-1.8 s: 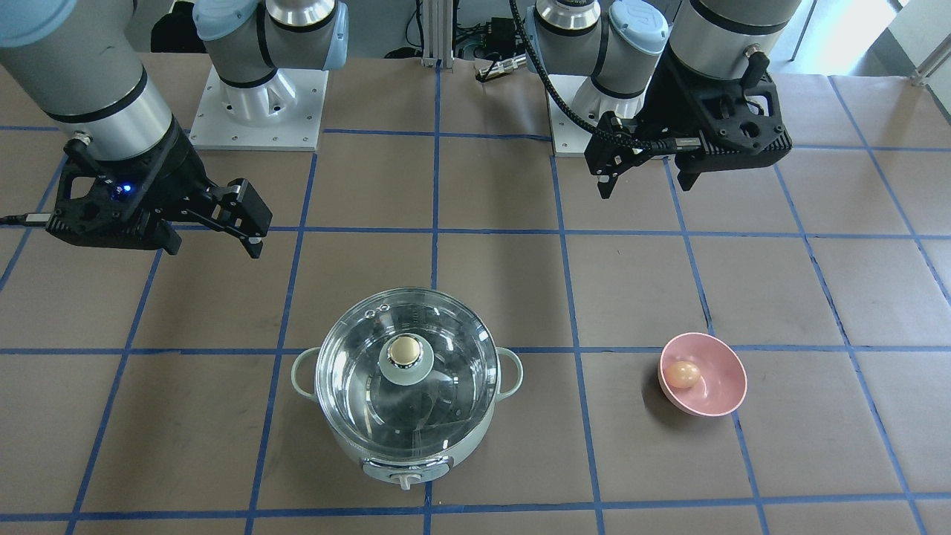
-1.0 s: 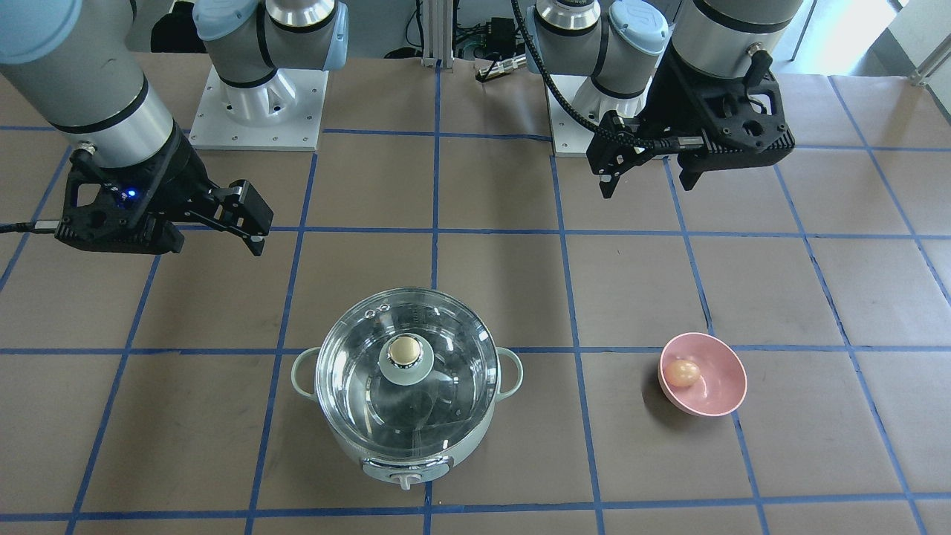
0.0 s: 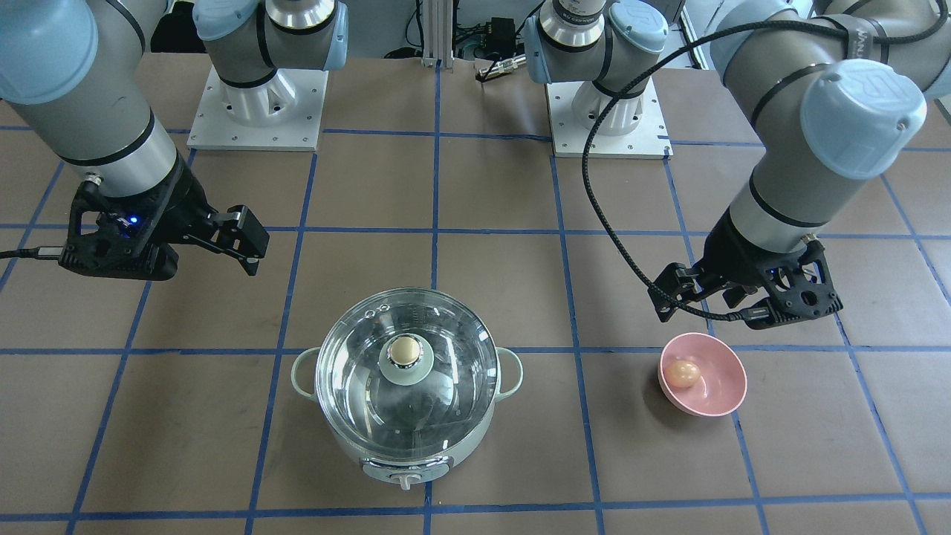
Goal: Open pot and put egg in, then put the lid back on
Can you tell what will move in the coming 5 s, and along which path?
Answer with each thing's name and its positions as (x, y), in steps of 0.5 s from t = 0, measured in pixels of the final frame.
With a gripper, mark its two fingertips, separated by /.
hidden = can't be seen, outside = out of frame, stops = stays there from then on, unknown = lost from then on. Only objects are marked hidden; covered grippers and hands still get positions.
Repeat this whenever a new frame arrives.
glass pot lid: (407, 370) (407, 370) (407, 370) (407, 370) (407, 370) (406, 369) (405, 367) (386, 343) (300, 319) (213, 294) (191, 283)
robot's left gripper: (724, 302)/(662, 315) (740, 314)/(681, 326) (760, 334)/(703, 344) (754, 361)/(701, 371) (734, 379)/(684, 387) (725, 376)/(675, 382) (721, 375)/(672, 380) (718, 376)/(670, 380) (713, 378)/(669, 382) (698, 381)/(675, 382) (697, 379)/(675, 380)
robot's right gripper: (252, 272)/(178, 268) (269, 285)/(193, 280) (359, 310)/(285, 302) (417, 351)/(348, 341) (436, 362)/(371, 353) (431, 366)/(377, 358) (421, 362)/(386, 357) (403, 331)/(365, 328) (293, 299)/(252, 297) (207, 277)/(164, 276) (201, 264)/(159, 265)

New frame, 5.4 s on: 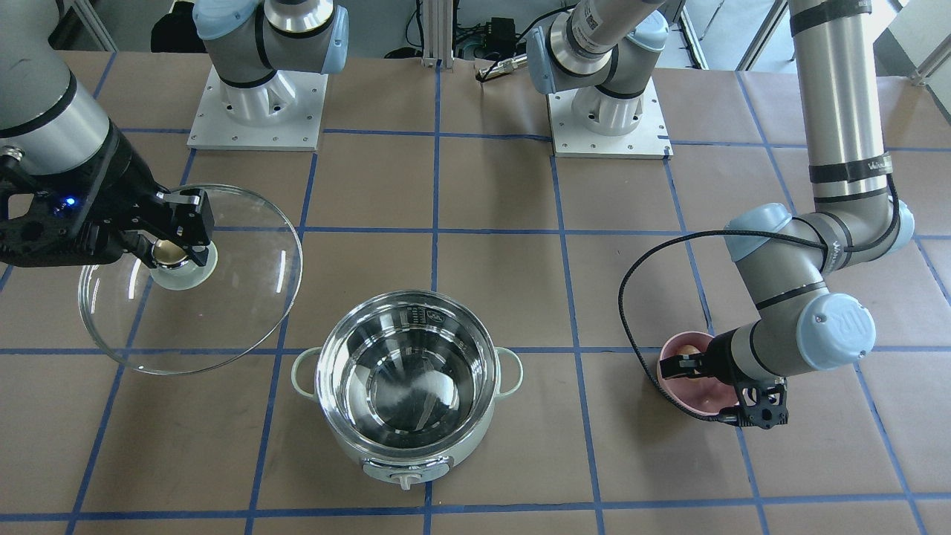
glass pot lid: (190, 278) (190, 278) (191, 278) (193, 279) (189, 272) (184, 262) (181, 254) (183, 254) (184, 254) (223, 281) (262, 309)
brown egg: (689, 358) (687, 358) (688, 360) (689, 363) (636, 356) (566, 345) (490, 349) (422, 388) (418, 407) (400, 413) (382, 419)
robot's left gripper: (706, 372)/(665, 374) (703, 362)/(662, 365) (697, 363)/(666, 364) (695, 363)/(670, 365) (713, 347)/(686, 348) (626, 320)/(597, 323) (494, 348)/(461, 349) (431, 390)/(398, 390) (434, 397)/(397, 398) (461, 337)/(397, 338) (547, 229)/(479, 229)
robot's right gripper: (202, 262)/(159, 264) (203, 261)/(160, 263) (202, 259)/(159, 262) (202, 261)/(160, 264) (202, 259)/(159, 261) (192, 242)/(148, 244) (194, 237)/(151, 239) (197, 235)/(153, 239) (197, 236)/(154, 239) (198, 237)/(153, 241) (227, 270)/(183, 274)

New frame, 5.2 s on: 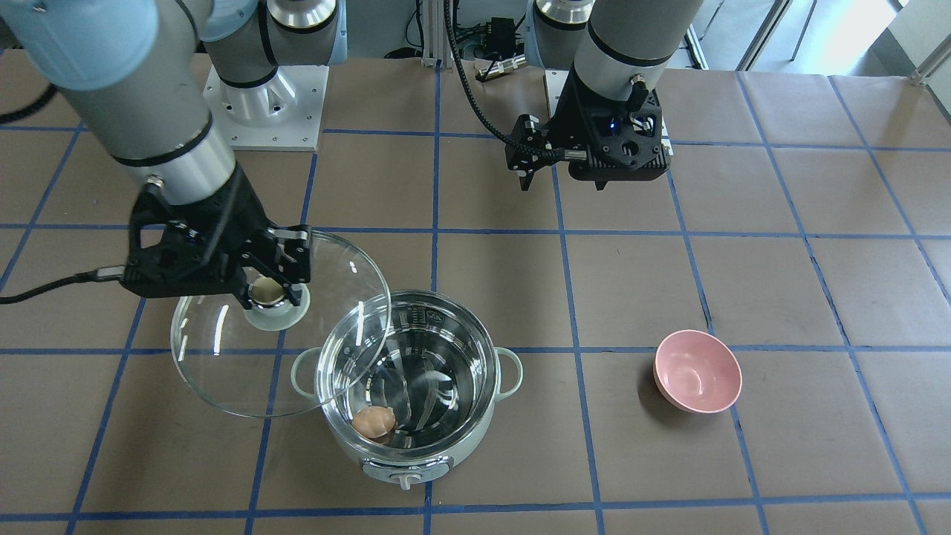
glass pot lid: (281, 322) (332, 337) (383, 352) (408, 361) (408, 362) (407, 364) stops
robot's left gripper: (591, 187)/(523, 188) (629, 174)/(559, 170) (647, 177)/(577, 174) stops
robot's right gripper: (288, 299)/(246, 302) (381, 339)/(342, 338) (419, 349)/(382, 349) (425, 352)/(389, 351) (424, 354)/(388, 354) (424, 356)/(388, 356) (424, 357)/(388, 357) stops

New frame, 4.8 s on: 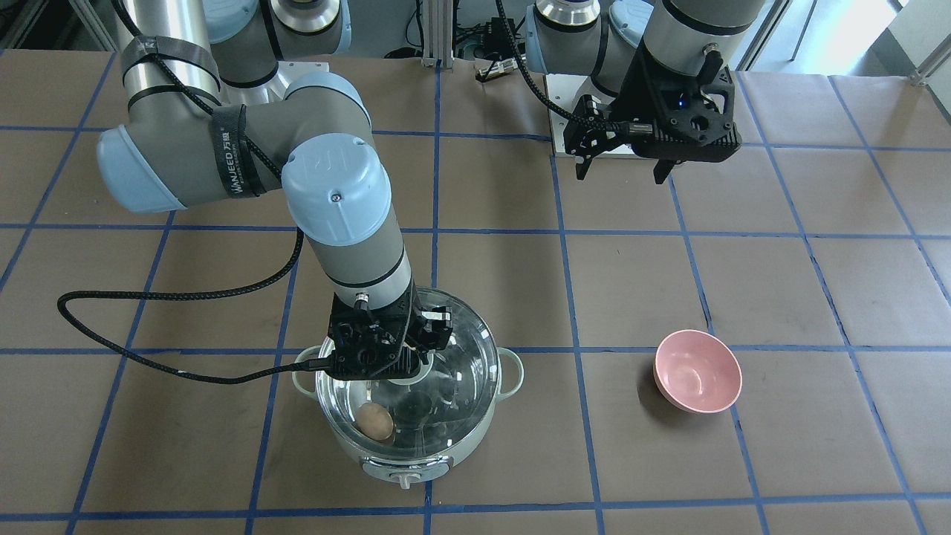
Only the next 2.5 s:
robot's right gripper: (424, 362)/(388, 364) (433, 359)/(379, 361) (413, 323)/(342, 324) (320, 279)/(244, 275) (262, 244)/(184, 236) (257, 238)/(180, 229)

